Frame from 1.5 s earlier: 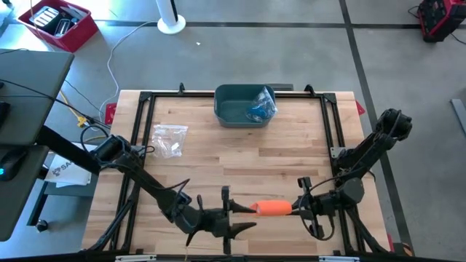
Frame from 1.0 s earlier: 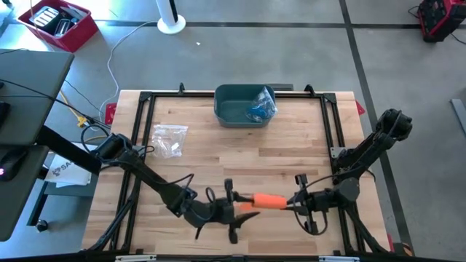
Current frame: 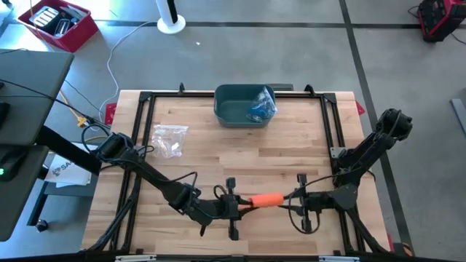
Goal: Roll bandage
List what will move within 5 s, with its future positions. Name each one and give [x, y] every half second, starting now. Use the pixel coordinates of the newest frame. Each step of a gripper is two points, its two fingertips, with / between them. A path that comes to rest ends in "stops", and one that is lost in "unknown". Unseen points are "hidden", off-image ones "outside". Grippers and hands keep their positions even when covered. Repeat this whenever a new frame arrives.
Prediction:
orange bandage: [265, 200] [259, 191] [253, 183] [248, 178] [247, 178] [254, 188] [262, 198] [257, 205] [246, 213] [236, 222] [230, 231]
robot's left gripper: [259, 206]/[259, 207] [255, 198]/[255, 199] [252, 180]/[252, 180] [244, 164]/[244, 165] [242, 161]/[243, 161] [239, 155]/[240, 155] [234, 162]/[234, 162] [231, 179]/[231, 179] [227, 212]/[227, 212] [222, 251]/[222, 252] [215, 256]/[215, 257]
robot's right gripper: [278, 207]/[278, 203] [281, 219]/[279, 208] [274, 236]/[272, 224] [252, 207]/[251, 197] [251, 203]/[251, 202] [274, 243]/[274, 243] [290, 261]/[290, 261] [299, 213]/[299, 213] [286, 148]/[286, 148] [249, 161]/[249, 161] [230, 195]/[230, 194]

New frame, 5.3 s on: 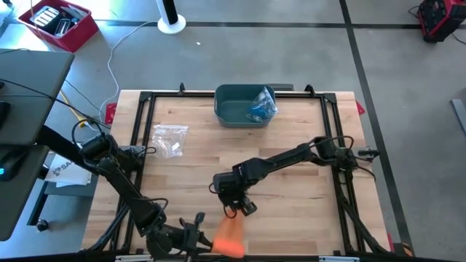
orange bandage: [229, 236] [236, 231] [231, 245] [250, 215] [261, 208] [264, 204] [264, 206] [263, 205] [267, 207] [272, 210] [272, 208]
robot's left gripper: [218, 251]/[218, 252] [226, 250]/[226, 251] [224, 246]/[224, 246] [243, 217]/[243, 218] [254, 209]/[254, 210] [257, 205]/[257, 205] [256, 206]/[256, 206] [256, 204]/[255, 207] [239, 191]/[239, 199] [255, 210]/[254, 219] [261, 202]/[262, 212]
robot's right gripper: [235, 207]/[231, 201] [238, 204]/[232, 195] [245, 200]/[241, 191] [289, 210]/[288, 200] [277, 222]/[278, 211] [276, 218]/[279, 207] [274, 219]/[277, 209] [268, 213]/[269, 209] [277, 213]/[277, 213] [285, 213]/[285, 213] [284, 214]/[284, 213]

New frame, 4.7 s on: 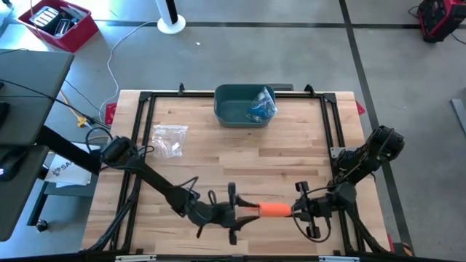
orange bandage: [273, 210] [272, 207] [270, 205] [265, 200] [261, 193] [257, 185] [253, 178] [251, 176] [250, 174] [252, 186] [251, 186]
robot's left gripper: [260, 206]/[261, 215] [257, 203]/[258, 214] [261, 200]/[262, 211] [263, 206]/[263, 207] [261, 203]/[261, 204] [256, 175]/[256, 176] [249, 169]/[249, 170] [248, 169]/[249, 169] [246, 163]/[247, 163] [238, 155]/[238, 156] [232, 156]/[232, 156]
robot's right gripper: [284, 215]/[284, 215] [282, 211]/[282, 211] [282, 211]/[282, 211] [279, 212]/[279, 211] [284, 215]/[284, 206] [281, 218]/[281, 210] [260, 201]/[259, 190] [253, 191]/[251, 182] [253, 201]/[253, 201] [269, 231]/[269, 231] [268, 238]/[268, 238]

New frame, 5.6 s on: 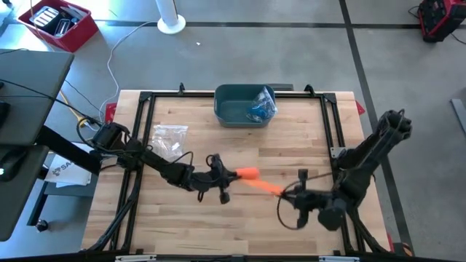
orange bandage: [255, 180] [255, 184] [246, 198] [245, 215] [246, 221] [247, 226] [248, 216] [251, 208] [254, 203] stops
robot's left gripper: [241, 173]/[241, 174] [240, 192]/[240, 193] [237, 208]/[237, 209] [233, 225]/[233, 225] [237, 227]/[237, 227] [238, 225]/[238, 225] [239, 217]/[239, 217] [244, 206]/[244, 207] [246, 202]/[246, 203] [246, 204]/[246, 205] [244, 206]/[244, 211]
robot's right gripper: [277, 196]/[277, 196] [265, 166]/[265, 166] [246, 174]/[246, 174] [233, 198]/[233, 196] [245, 202]/[242, 192] [251, 210]/[245, 199] [275, 222]/[271, 210] [272, 225]/[273, 212] [267, 219]/[269, 206] [264, 219]/[265, 205] [263, 211]/[263, 209]

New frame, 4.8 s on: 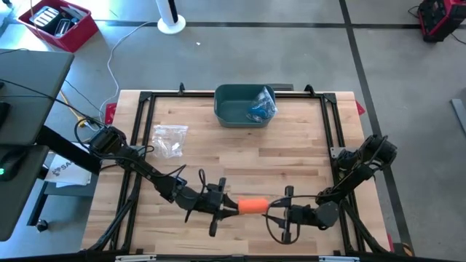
orange bandage: [253, 206] [258, 206] [262, 206] [265, 209] [265, 215] [259, 223] [253, 185] [255, 181] [259, 179] [262, 177] [264, 181]
robot's left gripper: [245, 208]/[245, 211] [239, 205]/[238, 212] [254, 206]/[255, 215] [259, 206]/[259, 214] [260, 214]/[260, 215] [251, 222]/[251, 222] [247, 182]/[247, 182] [252, 189]/[252, 189] [256, 177]/[256, 178] stops
robot's right gripper: [261, 214]/[262, 206] [275, 218]/[275, 217] [274, 212]/[274, 211] [274, 212]/[274, 212] [272, 216]/[272, 215] [281, 219]/[280, 209] [281, 218]/[280, 208] [282, 227]/[280, 218] [263, 203]/[263, 194] [263, 187]/[263, 180] [264, 187]/[264, 186]

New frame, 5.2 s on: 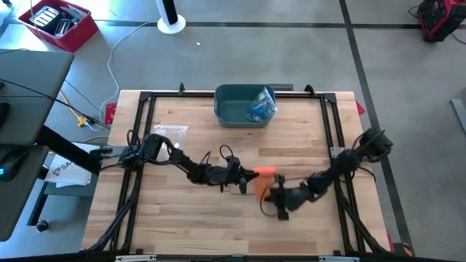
orange bandage: [265, 183] [265, 187] [266, 191] [262, 207] [258, 205] [256, 197] [255, 189] [255, 191] [254, 194] [254, 196] [257, 199]
robot's left gripper: [256, 173]/[256, 173] [255, 174]/[255, 174] [257, 192]/[257, 193] [254, 207]/[253, 208] [244, 206]/[244, 207] [246, 203]/[245, 203] [244, 183]/[244, 184] [246, 190]/[246, 191] [246, 199]/[246, 199] [248, 198]/[248, 198] [250, 203]/[250, 203]
robot's right gripper: [265, 201]/[265, 201] [258, 208]/[258, 208] [278, 186]/[278, 186] [275, 195]/[279, 186] [256, 214]/[259, 202] [256, 207]/[259, 198] [257, 213]/[257, 213] [254, 193]/[254, 193] [254, 186]/[254, 185] [241, 204]/[243, 194] [249, 202]/[251, 193]

